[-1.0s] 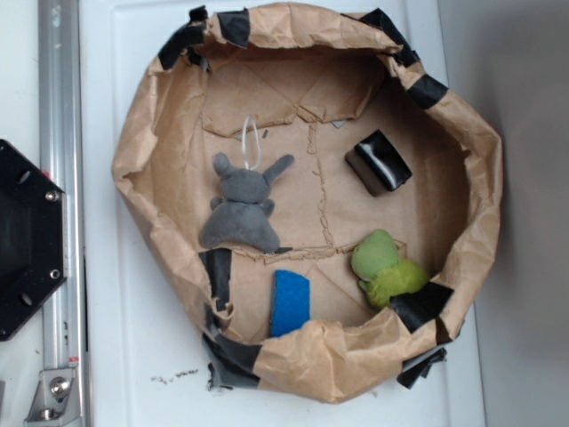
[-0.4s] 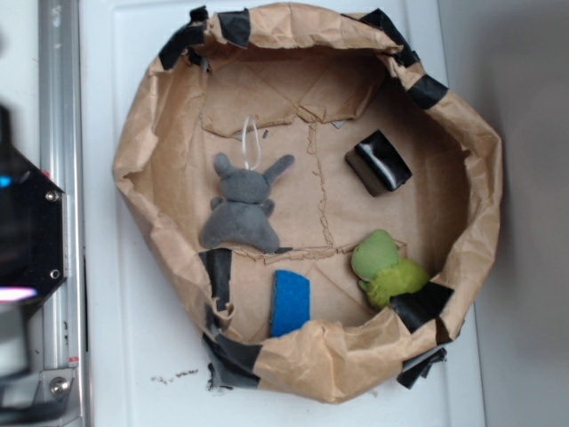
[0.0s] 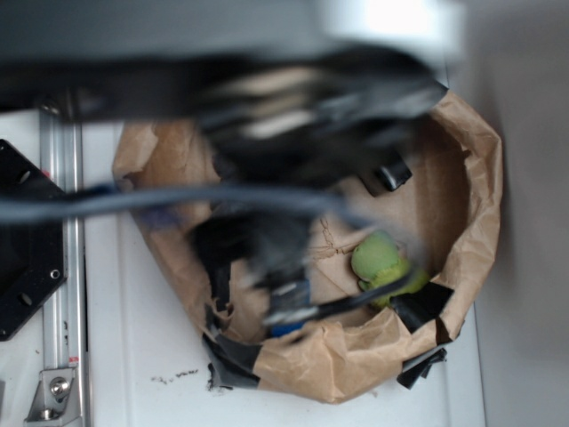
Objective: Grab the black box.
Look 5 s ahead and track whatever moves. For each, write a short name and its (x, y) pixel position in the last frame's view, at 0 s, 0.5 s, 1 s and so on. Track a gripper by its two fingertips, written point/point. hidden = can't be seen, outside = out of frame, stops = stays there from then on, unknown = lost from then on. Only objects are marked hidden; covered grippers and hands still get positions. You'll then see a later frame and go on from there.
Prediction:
gray plush bunny: (243, 206) (243, 206) (243, 206) (243, 206) (243, 206) (243, 206) (243, 206) (236, 213) (235, 214) (232, 215) (226, 217)
green plush toy: (388, 270) (388, 270) (388, 270) (388, 270) (388, 270) (385, 270) (374, 274) (382, 278) stops
robot's right gripper: (248, 86)/(268, 196) (321, 31)/(312, 134) (322, 30)/(313, 133) (305, 78)/(278, 164) (332, 97)/(298, 172) (393, 126)/(353, 195) (380, 121)/(340, 181) (322, 137)/(274, 197) (346, 129)/(304, 189) (324, 155)/(284, 211) (316, 158)/(273, 215)

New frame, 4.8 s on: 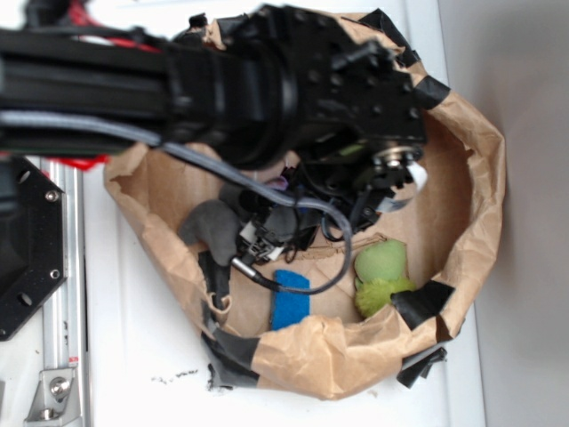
gray plush bunny: (225, 215) (227, 220) (228, 222) (228, 201) stops
robot's right gripper: (315, 158)/(274, 213) (324, 165)/(282, 220) (327, 156)/(292, 209) (327, 68)/(309, 117) (320, 118)/(302, 156) (352, 119)/(317, 189) (317, 100)/(298, 171) (319, 112)/(305, 182) (331, 136)/(314, 203) (326, 143)/(308, 204) (313, 118)/(297, 184)

